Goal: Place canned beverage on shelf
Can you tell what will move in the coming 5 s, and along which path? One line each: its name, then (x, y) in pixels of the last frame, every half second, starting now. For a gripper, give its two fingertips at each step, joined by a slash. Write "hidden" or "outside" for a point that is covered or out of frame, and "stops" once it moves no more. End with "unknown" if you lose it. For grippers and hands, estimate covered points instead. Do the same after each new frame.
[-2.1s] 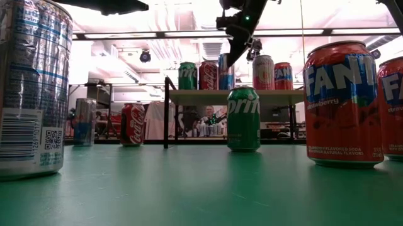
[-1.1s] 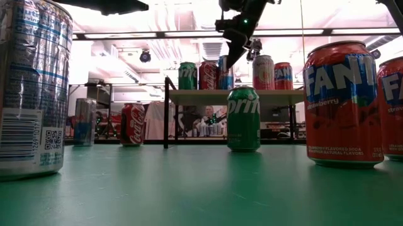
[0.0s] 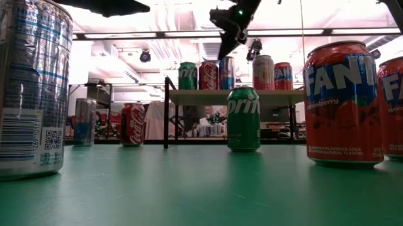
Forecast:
robot's left gripper: (150, 9)/(147, 9) (158, 22)/(155, 23) (149, 13)/(140, 14) outside outside outside outside outside outside (189, 21)/(189, 21) (204, 52)/(204, 52)
robot's right gripper: (218, 59)/(218, 59) (215, 55)/(215, 55) (213, 53)/(213, 53) (204, 56)/(204, 56) (207, 55)/(207, 55) (204, 67)/(204, 67) (208, 66)/(209, 66) (208, 62)/(208, 62) (215, 17)/(216, 17) (240, 15)/(240, 15) (241, 21)/(242, 21)

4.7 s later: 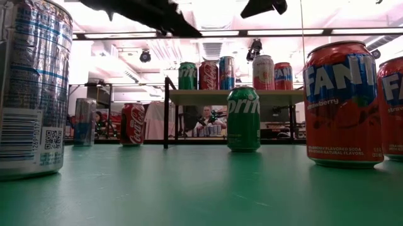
robot's left gripper: (201, 36)/(201, 36) (205, 55)/(205, 55) (204, 55)/(204, 55) (206, 59)/(206, 59) (210, 66)/(210, 66) (208, 68)/(208, 68) (206, 69)/(206, 69) (205, 69)/(205, 69) (207, 65)/(207, 65) (178, 41)/(178, 41) (144, 28)/(144, 28)
robot's right gripper: (241, 17)/(241, 17) (238, 28)/(238, 28) (231, 24)/(231, 24) (231, 26)/(231, 26) (232, 28)/(232, 28) (233, 31)/(233, 31) (234, 32)/(234, 32) (234, 32)/(234, 32) (234, 33)/(234, 33) (234, 33)/(234, 33) (238, 41)/(238, 41)

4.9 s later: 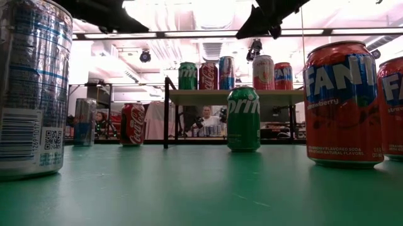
robot's left gripper: (148, 31)/(148, 31) (139, 40)/(139, 40) (139, 28)/(139, 28) (138, 30)/(138, 30) (138, 29)/(138, 29) (138, 29)/(138, 29) (138, 30)/(138, 30) (139, 30)/(139, 30) (149, 27)/(149, 27) (149, 51)/(149, 51) (107, 48)/(107, 48)
robot's right gripper: (236, 38)/(236, 38) (237, 37)/(237, 37) (224, 42)/(225, 42) (224, 56)/(224, 56) (229, 61)/(229, 61) (227, 63)/(227, 63) (228, 68)/(228, 68) (214, 51)/(215, 51) (217, 31)/(217, 31) (260, 52)/(260, 52) (276, 49)/(276, 49)

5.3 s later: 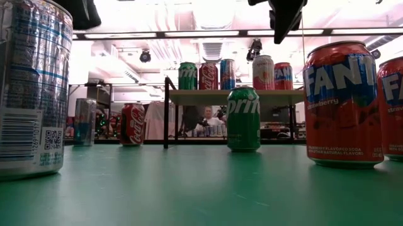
red Coca-Cola can: hidden hidden hidden hidden hidden hidden (106, 26) (117, 25) (125, 25) (133, 24) (135, 24)
robot's left gripper: (83, 16)/(83, 16) outside outside outside outside (14, 46)/outside (98, 17)/outside (108, 16)/outside (125, 17)/outside stops
robot's right gripper: (277, 43)/(277, 43) (277, 41)/(277, 41) (276, 39)/(276, 39) (275, 39)/(275, 39) (274, 39)/(274, 39) (247, 27)/(247, 28) (198, 10)/(198, 10) outside/(179, 3) (149, 2)/(154, 16) (142, 9)/(150, 19) (139, 5)/(149, 19)

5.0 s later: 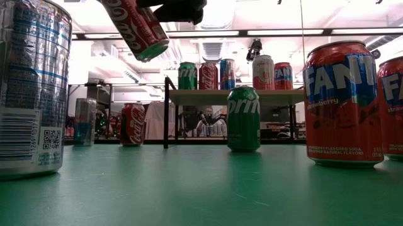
red Coca-Cola can: (135, 24) (138, 23) (149, 29) (176, 31) (195, 29) (205, 46) (215, 62) (217, 67) (219, 68) stops
robot's left gripper: (127, 16)/outside (130, 15)/outside (137, 11)/outside outside outside outside (163, 6)/(163, 3) (163, 14)/(163, 13) (163, 14)/(163, 14) (167, 20)/(168, 20) (182, 28)/(184, 25)
robot's right gripper: (139, 5)/(149, 19) (131, 12)/(143, 24) (142, 24)/(150, 31) (175, 27)/(182, 30) (194, 19)/(204, 27) (204, 44)/(217, 51) (210, 63)/(225, 69) (209, 69)/(226, 74) (209, 69)/(229, 73) (214, 42)/(233, 48) (230, 10)/(239, 19)

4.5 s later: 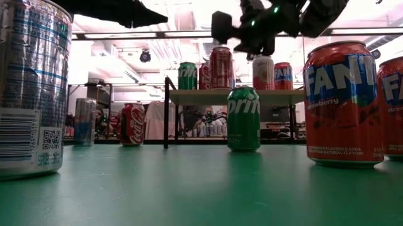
red Coca-Cola can: (221, 68) (221, 68) (221, 68) (221, 68) (220, 68) (220, 68) (219, 68) (219, 67) (216, 68) (212, 69) (211, 69)
robot's left gripper: (167, 20)/(168, 20) (182, 28)/(184, 25) (210, 43)/(210, 43) (211, 38)/(211, 38) (212, 46)/(212, 46) (212, 48)/(212, 48) (210, 46)/(210, 46) (210, 47)/(210, 47) (210, 48)/(210, 48) (208, 47)/(208, 47) (202, 36)/(202, 36)
robot's right gripper: (214, 42)/(233, 48) (230, 10)/(239, 19) (239, 29)/(240, 30) (232, 42)/(232, 42) (225, 51)/(225, 51) (225, 52)/(225, 52) (225, 47)/(225, 47) (230, 47)/(230, 47) (227, 53)/(227, 53) (230, 54)/(230, 54) (223, 52)/(223, 52)

